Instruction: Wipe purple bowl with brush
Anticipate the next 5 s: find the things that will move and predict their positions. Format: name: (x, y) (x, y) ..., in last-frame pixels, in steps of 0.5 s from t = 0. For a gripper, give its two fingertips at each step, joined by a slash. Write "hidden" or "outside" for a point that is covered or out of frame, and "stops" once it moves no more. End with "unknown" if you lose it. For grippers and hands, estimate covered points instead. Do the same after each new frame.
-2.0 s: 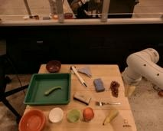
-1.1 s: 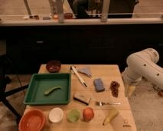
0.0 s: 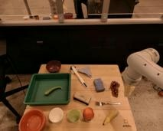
robot's right gripper: (126, 95)/(121, 77) (116, 97)/(115, 79) (111, 96)/(112, 79) (110, 96)/(111, 79) (100, 93)/(103, 77) (90, 92)/(94, 77) (89, 88)/(92, 74) (87, 88)/(90, 74) (88, 88)/(92, 75) (87, 89)/(91, 76) (82, 88)/(86, 75)

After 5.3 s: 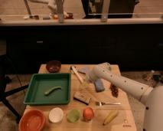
white dish brush: (78, 76) (78, 76) (78, 76) (77, 77) (76, 78) (75, 77) (75, 74) (75, 71) (74, 69) (73, 66) (73, 65)
robot's right gripper: (80, 88)/(85, 75) (78, 88)/(83, 76) (77, 88)/(82, 76) (78, 84)/(80, 80) (79, 82)/(79, 82) (79, 80)/(79, 79) (80, 77)/(80, 76) (80, 73)/(80, 72) (78, 70)/(79, 69) (77, 67)/(78, 66) (77, 67)/(78, 66)

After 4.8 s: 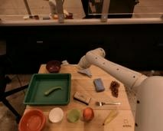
white dish brush: (73, 65) (73, 65) (68, 64) (65, 64) (62, 65) (60, 66) (59, 66) (60, 66) (61, 65) (59, 64) (57, 65)
robot's right gripper: (77, 67)/(78, 66) (77, 67)/(77, 66) (74, 65)/(74, 64) (69, 64)/(69, 64) (67, 66)/(67, 65) (65, 67)/(65, 66) (65, 67)/(65, 66) (67, 66)/(67, 65) (68, 64)/(68, 63) (66, 62)/(66, 62) (63, 64)/(63, 63)

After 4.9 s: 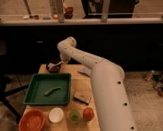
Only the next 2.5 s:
robot's right gripper: (63, 63)/(63, 62) (66, 66)/(66, 65) (67, 62)/(67, 62) (63, 61)/(63, 60) (63, 63)/(62, 62) (65, 65)/(65, 65)

